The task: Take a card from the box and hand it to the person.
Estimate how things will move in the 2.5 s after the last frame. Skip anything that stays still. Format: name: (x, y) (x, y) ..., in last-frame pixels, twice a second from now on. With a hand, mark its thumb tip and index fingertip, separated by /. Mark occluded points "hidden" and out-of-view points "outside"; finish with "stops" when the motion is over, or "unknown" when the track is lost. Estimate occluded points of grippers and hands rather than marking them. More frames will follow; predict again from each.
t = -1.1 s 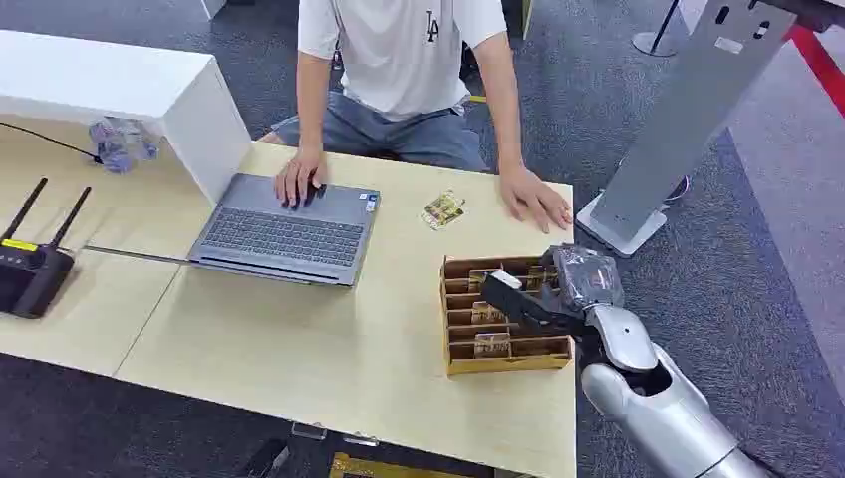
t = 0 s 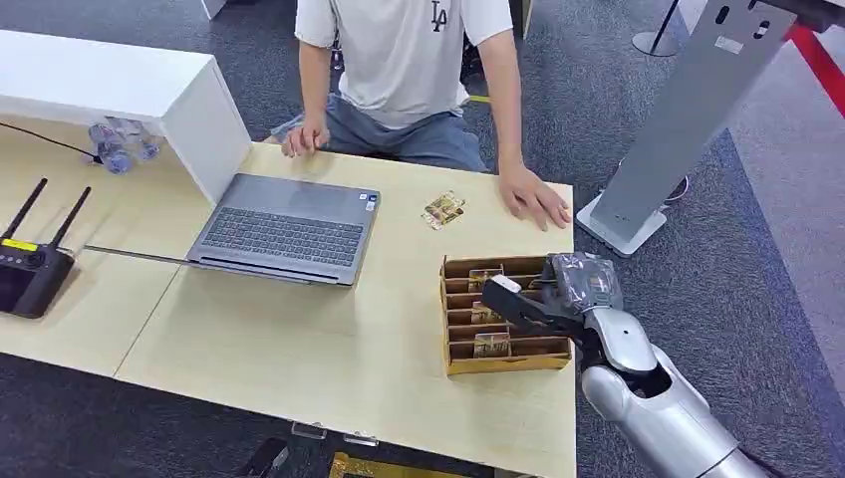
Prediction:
small yellow printed card: (540, 280) (540, 280) (542, 278) hidden (532, 215) (527, 195)
five-fingered robot hand: (545, 284)/(544, 273) (545, 284)/(544, 273) (548, 281)/(546, 270) (563, 259)/(562, 247) (556, 231)/(557, 221) (542, 204)/(543, 195)
human hand on the left: (319, 145)/(312, 152) (311, 143)/(292, 144) stops
human hand on the right: (519, 217)/(545, 230) outside outside outside (496, 211)/(518, 235) (492, 204)/(519, 205)

